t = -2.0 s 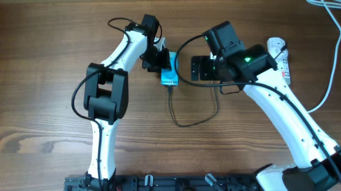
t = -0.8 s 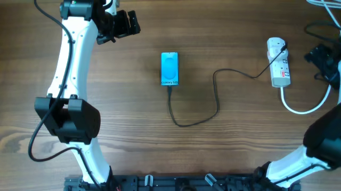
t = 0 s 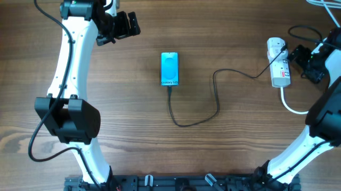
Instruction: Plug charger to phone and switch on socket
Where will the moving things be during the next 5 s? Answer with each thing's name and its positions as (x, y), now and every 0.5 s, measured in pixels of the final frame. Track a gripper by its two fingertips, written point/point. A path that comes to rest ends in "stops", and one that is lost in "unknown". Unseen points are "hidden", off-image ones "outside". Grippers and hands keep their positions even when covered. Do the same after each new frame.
robot's right gripper: (288, 60)/(307, 74) (288, 61)/(306, 76) (286, 60)/(305, 75) (285, 61)/(304, 76) (285, 63)/(306, 79) (266, 69)/(293, 83) (260, 85)/(284, 100) (261, 78)/(287, 93) (243, 97)/(274, 90) (239, 100)/(269, 92) (239, 100)/(268, 95)

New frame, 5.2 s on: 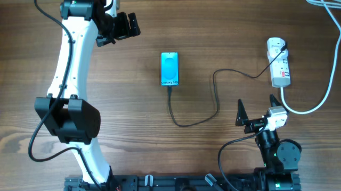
robot's left gripper: (115, 39)/(140, 32) (115, 39)/(140, 32) (115, 39)/(140, 32) (115, 39)/(140, 32) (115, 39)/(140, 32) (115, 39)/(140, 32) (115, 39)/(140, 32) (109, 33)/(136, 25) (100, 48)/(129, 40) (100, 46)/(129, 39) (101, 64)/(130, 58)

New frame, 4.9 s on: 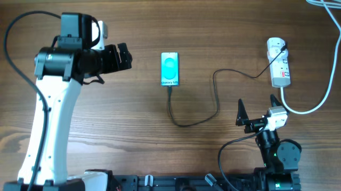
robot's left gripper: (103, 64)/(131, 58) (103, 57)/(131, 56) (102, 68)/(130, 69) (101, 76)/(129, 78) (96, 85)/(126, 88) (94, 90)/(123, 93) (90, 94)/(120, 96) (89, 102)/(117, 100) (82, 103)/(112, 100) (84, 103)/(113, 100) (85, 102)/(115, 101)

